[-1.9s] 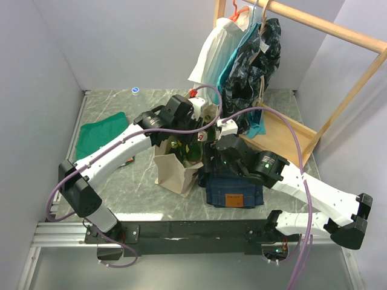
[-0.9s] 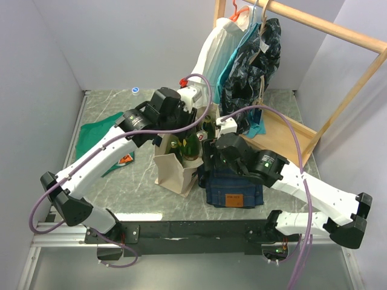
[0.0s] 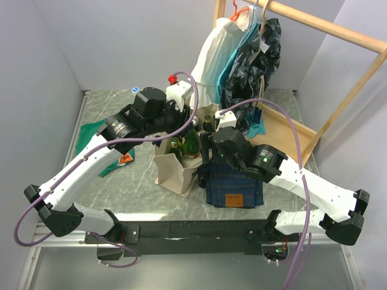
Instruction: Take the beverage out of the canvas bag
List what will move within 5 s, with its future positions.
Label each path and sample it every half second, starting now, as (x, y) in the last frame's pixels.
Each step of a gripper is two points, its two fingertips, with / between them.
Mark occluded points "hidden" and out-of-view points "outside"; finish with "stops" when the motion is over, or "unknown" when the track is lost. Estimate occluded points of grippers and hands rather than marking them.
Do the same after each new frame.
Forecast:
green glass bottle: (190, 143) (188, 139) (184, 130) (174, 119) (157, 108) (136, 98) (148, 98) (152, 102) (157, 106) stops
robot's left gripper: (188, 123)/(194, 127) (187, 119)/(193, 122) (182, 109)/(189, 112) (173, 100)/(180, 103) (155, 81)/(163, 84) (129, 73)/(137, 74) (137, 76)/(144, 76) (145, 83)/(151, 83) (153, 87)/(159, 88) (156, 90)/(161, 91) (155, 90)/(161, 91)
robot's right gripper: (202, 150)/(221, 146) (202, 151)/(222, 146) (202, 150)/(221, 146) (203, 153)/(222, 148) (202, 153)/(221, 148) (202, 153)/(221, 148) (202, 153)/(222, 148) (200, 152)/(220, 147) (195, 150)/(215, 144) stops

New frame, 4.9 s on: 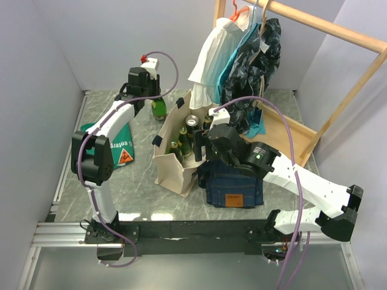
robot's left gripper: (155, 89)/(161, 90) (155, 91)/(160, 91) (155, 91)/(160, 91) (154, 91)/(159, 92) (152, 88)/(161, 89) (147, 82)/(163, 84) (138, 66)/(159, 66) (140, 64)/(161, 66) (174, 81)/(193, 88) (177, 118)/(196, 128) (175, 130)/(193, 139)
robot's right gripper: (194, 148)/(214, 143) (194, 148)/(215, 143) (195, 148)/(215, 143) (196, 147)/(217, 142) (197, 147)/(218, 142) (199, 148)/(219, 144) (198, 149)/(218, 143) (201, 151)/(222, 146) (202, 153)/(222, 148) (198, 162)/(218, 154) (197, 171)/(215, 161)

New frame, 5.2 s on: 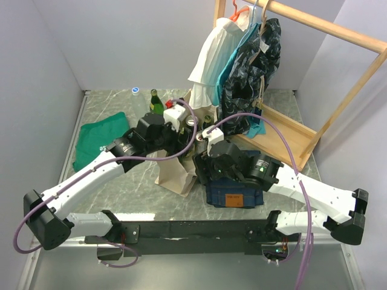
robot's left gripper: (178, 137)/(193, 146) (175, 149)/(190, 158) (169, 148)/(187, 157) (164, 142)/(184, 149) (165, 141)/(185, 146) (162, 143)/(183, 148) (164, 144)/(184, 149) (169, 142)/(183, 146) (164, 136)/(185, 142) (171, 137)/(190, 144) (173, 140)/(187, 145)
robot's right gripper: (196, 172)/(214, 161) (208, 160)/(230, 153) (208, 160)/(230, 153) (205, 163)/(226, 155) (198, 168)/(218, 159) (192, 173)/(211, 162) stops

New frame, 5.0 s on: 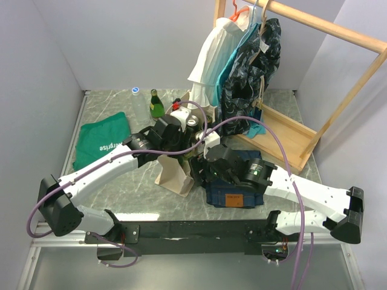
green glass bottle: (178, 155) (177, 155) (177, 155) (177, 155) (176, 154) (175, 152) (173, 150) (173, 145) (170, 140) (167, 135) (165, 130)
robot's left gripper: (173, 140)/(187, 145) (171, 142)/(184, 147) (171, 144)/(182, 148) (174, 145)/(179, 147) (173, 145)/(179, 147) (171, 142)/(177, 144) (170, 138)/(176, 140) (169, 129)/(175, 132) (165, 126)/(171, 129) (160, 117)/(167, 120) (156, 112)/(163, 115)

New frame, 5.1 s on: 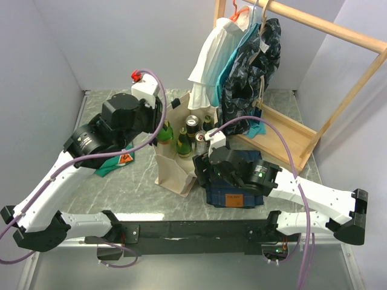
green glass bottle: (164, 129) (146, 124) (132, 119) (133, 114) (140, 112) (147, 114) (152, 117) (156, 120) stops
robot's left gripper: (154, 110)/(161, 113) (137, 100)/(145, 102) (124, 96)/(132, 97) (122, 93)/(129, 93) (132, 92)/(139, 92) (140, 95)/(146, 95) (146, 102)/(152, 102) (153, 103)/(158, 104) (156, 105)/(161, 106) stops
robot's right gripper: (196, 171)/(215, 162) (196, 171)/(215, 161) (196, 171)/(215, 161) (196, 171)/(216, 161) (200, 169)/(220, 159) (202, 160)/(223, 150) (198, 160)/(219, 150) stops

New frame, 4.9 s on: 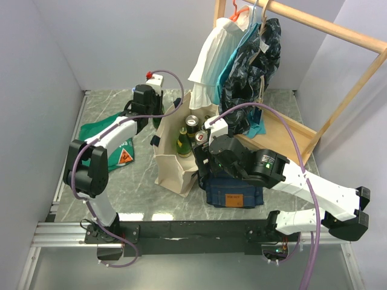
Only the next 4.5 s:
robot's left gripper: (156, 103)/(161, 104) (156, 103)/(161, 104) (153, 101)/(162, 103) (149, 98)/(164, 100) (140, 82)/(163, 85) (148, 80)/(170, 85) (166, 94)/(185, 102) (174, 103)/(192, 112) (182, 117)/(199, 128) (179, 124)/(195, 132)
robot's right gripper: (197, 161)/(218, 151) (197, 161)/(218, 151) (197, 162)/(218, 151) (197, 162)/(218, 152) (196, 161)/(218, 152) (201, 158)/(224, 150) (202, 153)/(226, 147) stops

